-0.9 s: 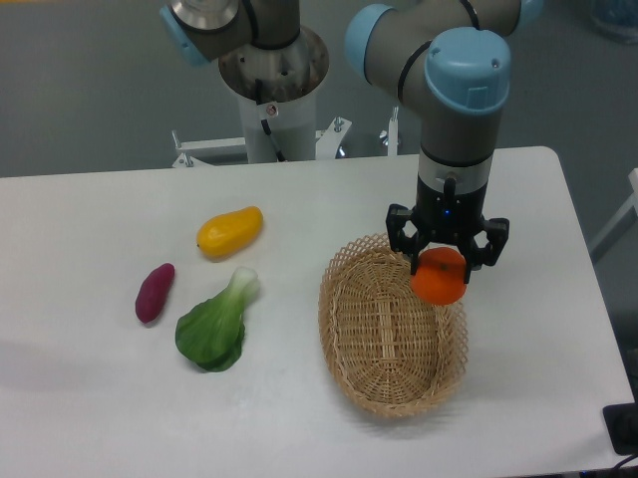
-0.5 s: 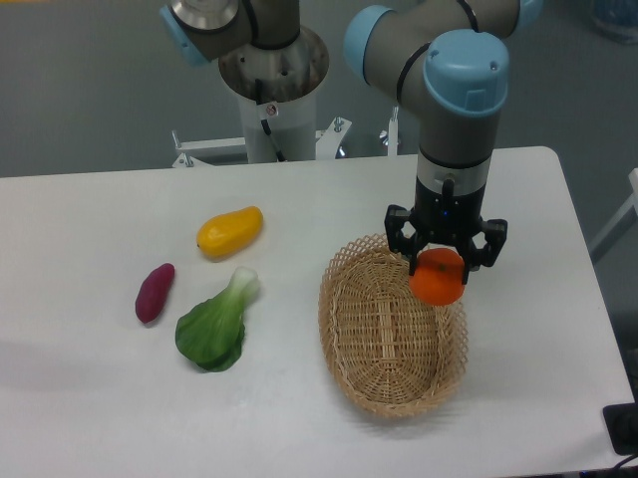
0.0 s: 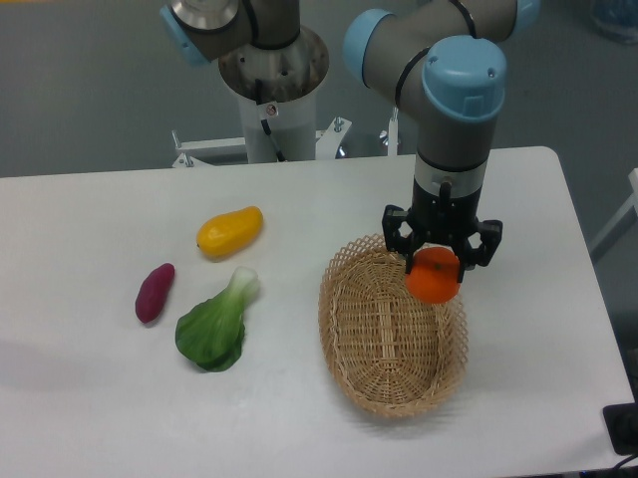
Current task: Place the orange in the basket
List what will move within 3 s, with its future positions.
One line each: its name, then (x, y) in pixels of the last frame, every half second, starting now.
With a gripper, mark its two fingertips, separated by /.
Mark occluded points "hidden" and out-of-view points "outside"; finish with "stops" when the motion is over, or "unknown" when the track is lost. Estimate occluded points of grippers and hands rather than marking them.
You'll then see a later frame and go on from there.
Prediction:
orange: (434, 276) (422, 285) (412, 315) (388, 327) (380, 336) stops
gripper: (454, 278)/(413, 271) (440, 286)/(402, 279) (433, 316)/(397, 309) (404, 327)/(371, 318) (401, 334)/(361, 324) (426, 332)/(370, 319) (464, 326)/(402, 314)

